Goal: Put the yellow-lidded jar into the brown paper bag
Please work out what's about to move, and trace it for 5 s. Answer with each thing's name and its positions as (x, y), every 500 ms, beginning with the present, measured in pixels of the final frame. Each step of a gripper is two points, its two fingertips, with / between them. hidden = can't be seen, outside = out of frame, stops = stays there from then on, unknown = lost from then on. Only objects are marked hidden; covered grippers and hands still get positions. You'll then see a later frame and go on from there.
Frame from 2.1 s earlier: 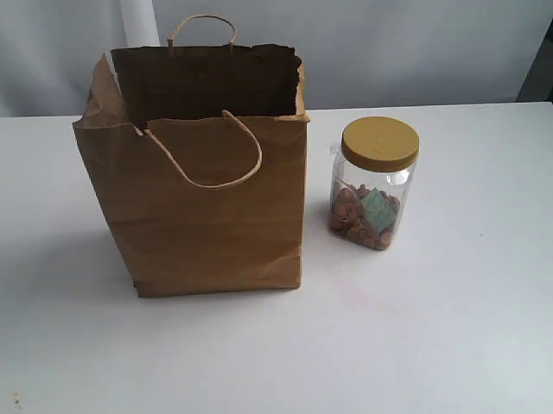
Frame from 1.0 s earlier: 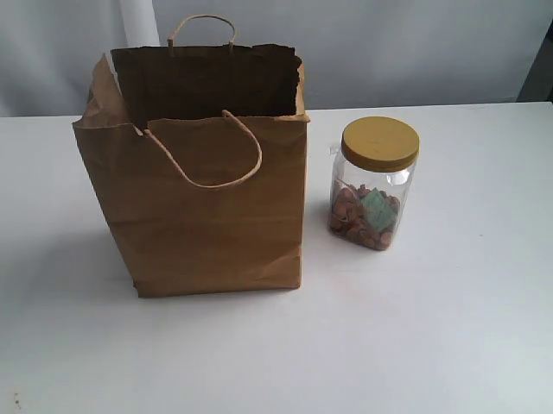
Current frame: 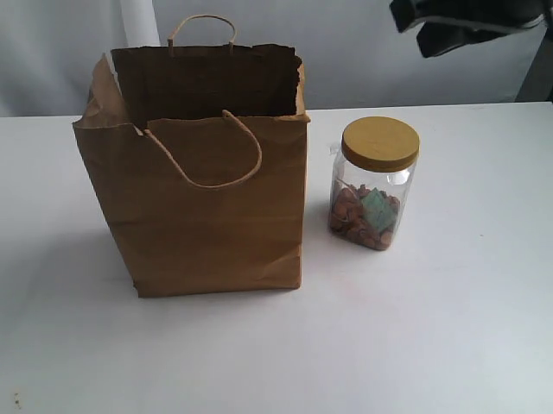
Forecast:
yellow-lidded clear jar: (373, 184) (373, 184) (373, 184) (373, 184) (374, 184) (376, 184) (392, 158) (402, 42) (238, 17) (188, 42) (196, 92)
robot's right gripper: (423, 46)/(423, 46) (385, 121)/(385, 121) (349, 128)/(418, 102) (339, 141)/(411, 114) (343, 140)/(412, 109) (342, 154)/(410, 126) (357, 152)/(422, 124) outside outside outside (139, 12)/outside

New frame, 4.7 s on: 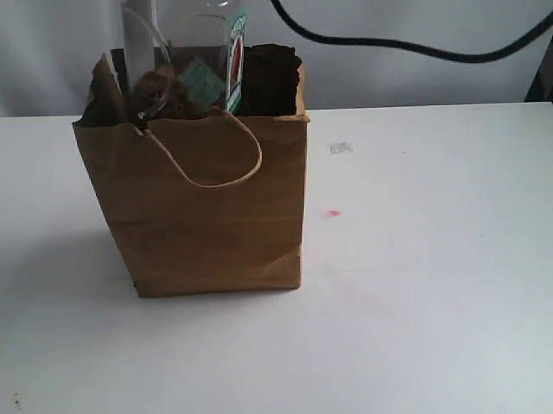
yellow-lidded clear jar: (185, 60) (204, 114) (212, 158) hidden hidden hidden hidden hidden hidden hidden hidden
robot's right gripper: outside (151, 47)/(233, 24) (171, 116)/(242, 88) (181, 155)/(246, 124) (177, 172)/(242, 145) (179, 177)/(244, 149) (181, 179)/(246, 152) (180, 183)/(250, 153) (170, 156)/(244, 126) (143, 86)/(231, 59) (199, 7)/(211, 4)

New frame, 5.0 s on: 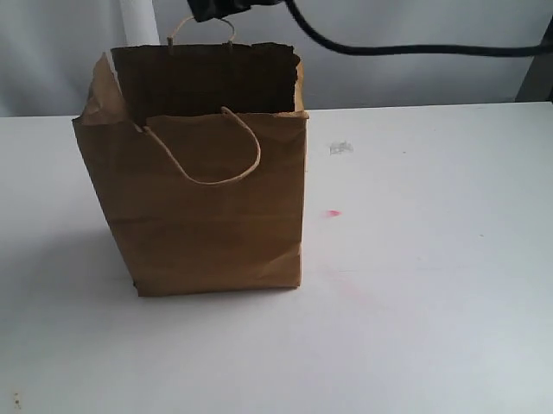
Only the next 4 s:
robot's right gripper: (199, 7)/(211, 4) outside outside outside outside outside outside outside outside

